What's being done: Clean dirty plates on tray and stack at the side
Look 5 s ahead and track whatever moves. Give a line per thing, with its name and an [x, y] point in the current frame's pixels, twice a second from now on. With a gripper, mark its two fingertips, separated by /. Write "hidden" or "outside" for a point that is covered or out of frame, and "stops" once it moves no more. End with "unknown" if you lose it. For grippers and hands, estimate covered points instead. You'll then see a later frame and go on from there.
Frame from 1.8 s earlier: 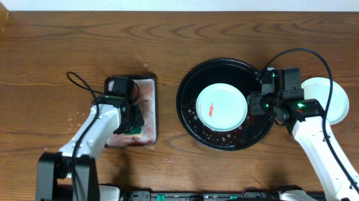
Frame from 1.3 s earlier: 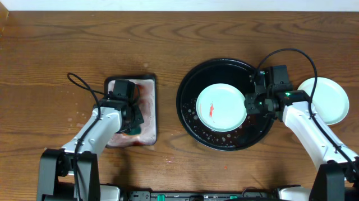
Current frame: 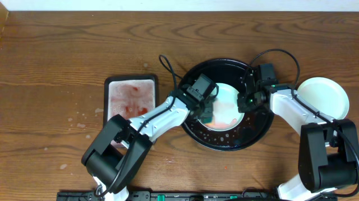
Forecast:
green and yellow sponge: [204, 112] [215, 113] [220, 112] [196, 106] [162, 103] [133, 116] [128, 121] stops
pale green plate: [220, 107] [219, 107] [218, 107] [218, 108] [219, 112] [221, 109] [221, 105] [220, 102] [222, 100] stops
left gripper: [198, 109]/[211, 114] [209, 110]/[222, 114] [213, 109]/[226, 113] [189, 104]/[203, 108] [155, 100]/[172, 104] [125, 115]/[142, 114] [117, 120]/[137, 116] stops
right gripper: [237, 101]/[240, 107] [236, 101]/[239, 107] [235, 101]/[238, 107] [235, 102]/[238, 108] [237, 104]/[240, 110] [227, 99]/[233, 104] [218, 98]/[227, 102] [214, 98]/[224, 101] [216, 98]/[226, 100] [216, 98]/[227, 100] [218, 96]/[228, 98]

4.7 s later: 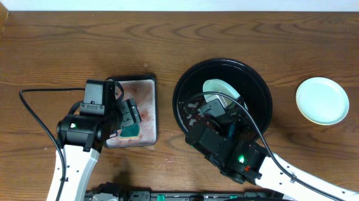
pale green plate: [223, 100] [226, 101] [229, 102] [320, 87] [323, 100] stops
left gripper: [114, 120]/[138, 114] [114, 120]/[138, 114] [114, 120]/[138, 114] [114, 120]/[138, 114] [114, 120]/[138, 114] [114, 120]/[138, 114] [114, 120]/[138, 114] [114, 120]/[138, 114] [114, 120]/[138, 114] [102, 113]/[129, 108] [98, 113]/[123, 108]
right gripper: [216, 98]/[227, 100] [220, 95]/[229, 97] [224, 92]/[232, 95] [334, 104]/[338, 108] [318, 87]/[321, 94] [216, 108]/[238, 89] [237, 126]/[268, 103] [238, 126]/[270, 112] stops

